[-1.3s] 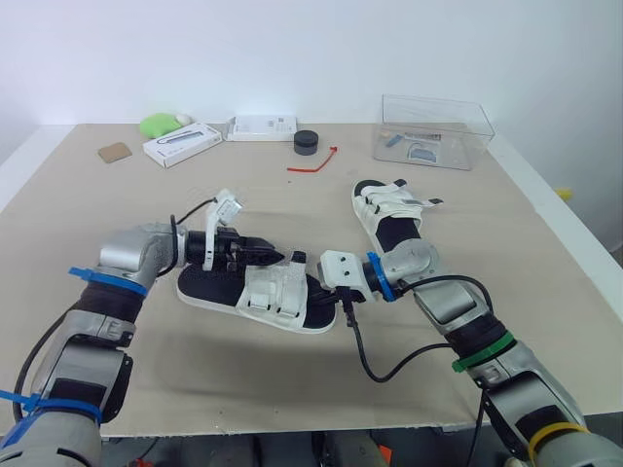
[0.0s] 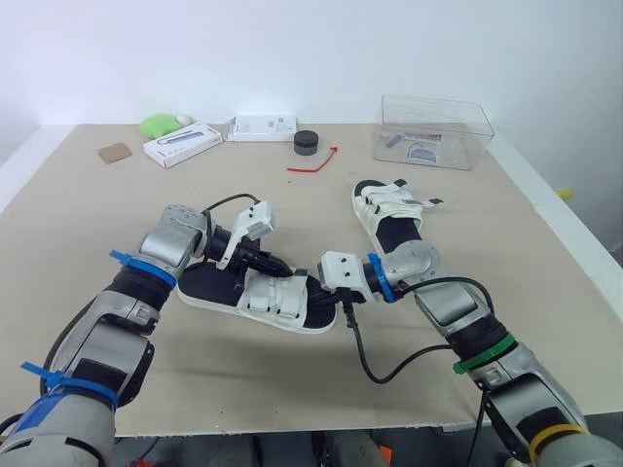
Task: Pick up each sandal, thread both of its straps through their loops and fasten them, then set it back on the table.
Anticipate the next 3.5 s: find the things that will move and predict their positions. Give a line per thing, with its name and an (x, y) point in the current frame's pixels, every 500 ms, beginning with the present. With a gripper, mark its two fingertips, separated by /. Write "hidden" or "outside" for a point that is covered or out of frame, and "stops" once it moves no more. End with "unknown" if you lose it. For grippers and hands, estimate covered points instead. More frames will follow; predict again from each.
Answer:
white sandal with black insole: (257, 295) (259, 295) (265, 294) (256, 290) (228, 263) (200, 237) (176, 217) (173, 223)
left gripper: (289, 269)/(293, 274) (239, 215)/(243, 236) (233, 235)/(230, 283) (251, 239)/(249, 279) (227, 220)/(227, 250) (203, 200)/(205, 220) (183, 186)/(186, 198) (177, 192)/(181, 203)
right gripper: (308, 299)/(309, 304) (311, 297)/(312, 311) (332, 278)/(336, 325) (337, 240)/(336, 286) (328, 230)/(324, 274) (319, 220)/(311, 262) (312, 213)/(301, 253) (313, 217)/(304, 255)

